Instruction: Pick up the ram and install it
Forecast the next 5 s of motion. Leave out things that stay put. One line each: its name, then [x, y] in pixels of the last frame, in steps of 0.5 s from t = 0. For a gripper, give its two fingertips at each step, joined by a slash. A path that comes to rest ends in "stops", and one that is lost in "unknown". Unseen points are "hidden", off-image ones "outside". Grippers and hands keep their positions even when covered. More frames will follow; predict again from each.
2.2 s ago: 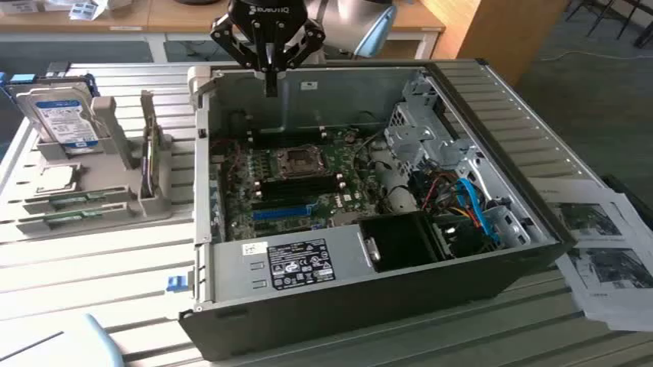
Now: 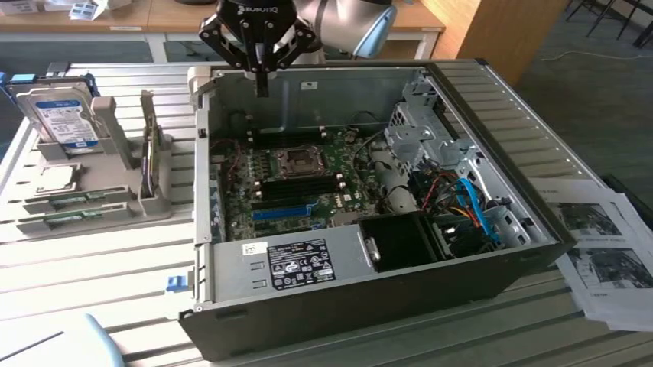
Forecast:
black Robotiq gripper: [260, 97]/[266, 97] [253, 97]/[259, 97] [245, 98]/[251, 98] [237, 98]/[244, 98] [229, 98]/[236, 98] [221, 99]/[228, 99] [213, 100]/[220, 100] [205, 100]/[212, 100] [196, 101]/[203, 101] [188, 102]/[195, 101] [179, 102]/[186, 102]

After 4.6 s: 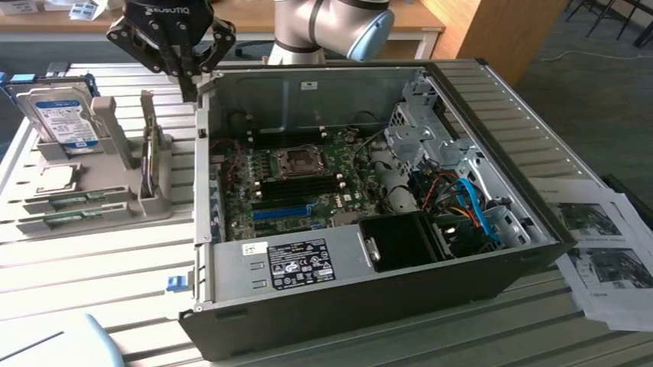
black Robotiq gripper: [187, 102]/[194, 101] [177, 102]/[184, 102] [167, 103]/[174, 103] [157, 104]/[164, 104] [146, 105]/[154, 104] [135, 106]/[143, 105] [123, 106]/[131, 105] [111, 107]/[119, 106] [99, 108]/[107, 107] [87, 109]/[95, 108] [75, 110]/[83, 109]

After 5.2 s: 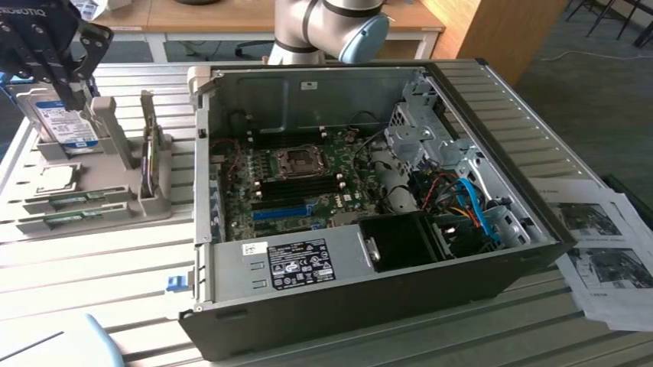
black Robotiq gripper: [70, 110]/[79, 109] [62, 111]/[70, 110] [50, 112]/[59, 110] [39, 112]/[48, 111] [29, 113]/[38, 112] [21, 113]/[30, 112] [15, 113]/[25, 112] stops

